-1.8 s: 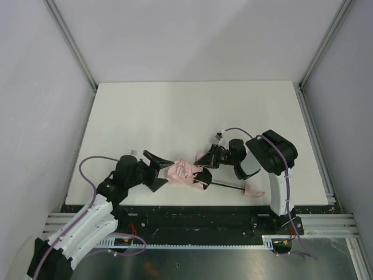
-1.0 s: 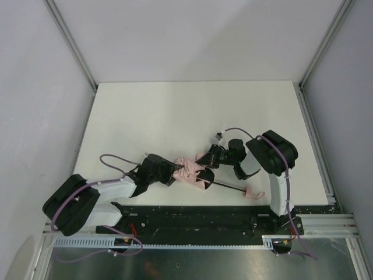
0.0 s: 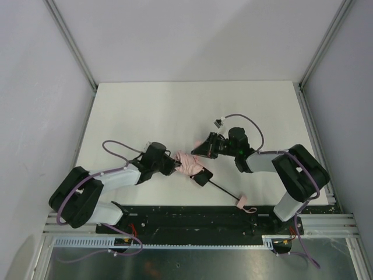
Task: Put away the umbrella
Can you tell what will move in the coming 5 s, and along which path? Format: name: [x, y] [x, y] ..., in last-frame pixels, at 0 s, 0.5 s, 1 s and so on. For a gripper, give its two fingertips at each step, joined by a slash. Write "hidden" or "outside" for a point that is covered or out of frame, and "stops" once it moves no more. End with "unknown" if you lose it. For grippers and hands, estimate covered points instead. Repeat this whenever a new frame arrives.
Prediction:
pink folding umbrella: [198, 173] [195, 182] [190, 182] [189, 182] [189, 181] [190, 181] [190, 180] [191, 180] [199, 173] [203, 171] [206, 171]
robot's left gripper: [180, 165]/[180, 165] [179, 171]/[179, 171] [171, 173]/[171, 173] [166, 179]/[171, 162] [159, 175]/[166, 159] [163, 153]/[176, 161] [168, 158]/[174, 176] [173, 162]/[175, 179] [178, 171]/[178, 171] [189, 171]/[189, 171] [195, 175]/[195, 175]
robot's right gripper: [191, 151]/[191, 151] [180, 174]/[180, 174] [177, 172]/[177, 172] [175, 171]/[175, 171] [177, 169]/[177, 169] [179, 167]/[179, 167] [179, 167]/[179, 167] [179, 167]/[179, 167] [183, 162]/[183, 162] [189, 158]/[189, 158] [196, 159]/[196, 159]

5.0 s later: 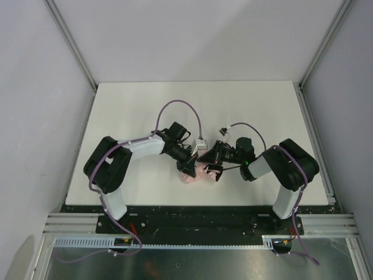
pink folding umbrella: [206, 171] [208, 173] [208, 174] [205, 175] [201, 175] [201, 175] [201, 174] [202, 171] [202, 173] [200, 176] [197, 175]
robot's left gripper: [195, 175]/[195, 175] [196, 178]/[196, 178] [196, 178]/[196, 178] [194, 179]/[194, 179] [185, 170]/[189, 172] [183, 153]/[192, 166] [179, 161]/[183, 181] [189, 169]/[190, 172] [191, 177]/[191, 178] [188, 182]/[189, 182] [186, 181]/[187, 181]
robot's right gripper: [196, 159]/[196, 159] [198, 163]/[198, 163] [199, 164]/[199, 164] [197, 172]/[197, 172] [195, 170]/[195, 170] [194, 170]/[194, 170] [195, 169]/[195, 169] [195, 165]/[195, 165] [197, 167]/[197, 167] [192, 173]/[192, 173] [190, 175]/[190, 175]

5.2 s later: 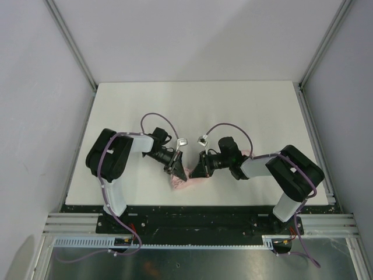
pink folding umbrella: [196, 174] [196, 173] [195, 169] [197, 161] [198, 155] [197, 159] [194, 165] [188, 173] [186, 162] [189, 136] [193, 107]
robot's left gripper: [185, 179]/[186, 179] [185, 177]/[186, 177] [184, 174]/[185, 174] [183, 174]/[185, 174] [186, 167]/[187, 168] [183, 171]/[184, 172] [182, 176]/[183, 177] [182, 181]/[183, 181] [182, 172]/[184, 172] [189, 129]/[190, 128] [193, 113]/[195, 110]
robot's right gripper: [189, 176]/[189, 176] [191, 174]/[191, 174] [196, 181]/[198, 180] [208, 156]/[218, 159] [245, 130]/[254, 138] [254, 127]/[254, 127] [244, 119]/[244, 119] [198, 158]/[198, 158] [220, 134]/[238, 131] [233, 138]/[252, 139] [233, 139]/[251, 139]

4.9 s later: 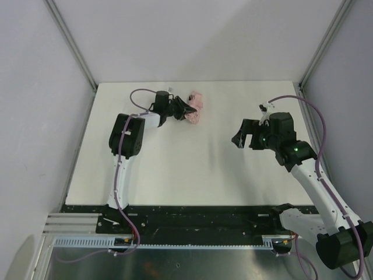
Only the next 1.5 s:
robot's left gripper: [193, 113]/[196, 110] [174, 114]/[181, 103] [170, 108]/[175, 114] [146, 107]/[153, 137]
robot's right gripper: [233, 139]/[251, 139] [233, 137]/[251, 138] [248, 131]/[268, 132] [276, 125]/[299, 126]

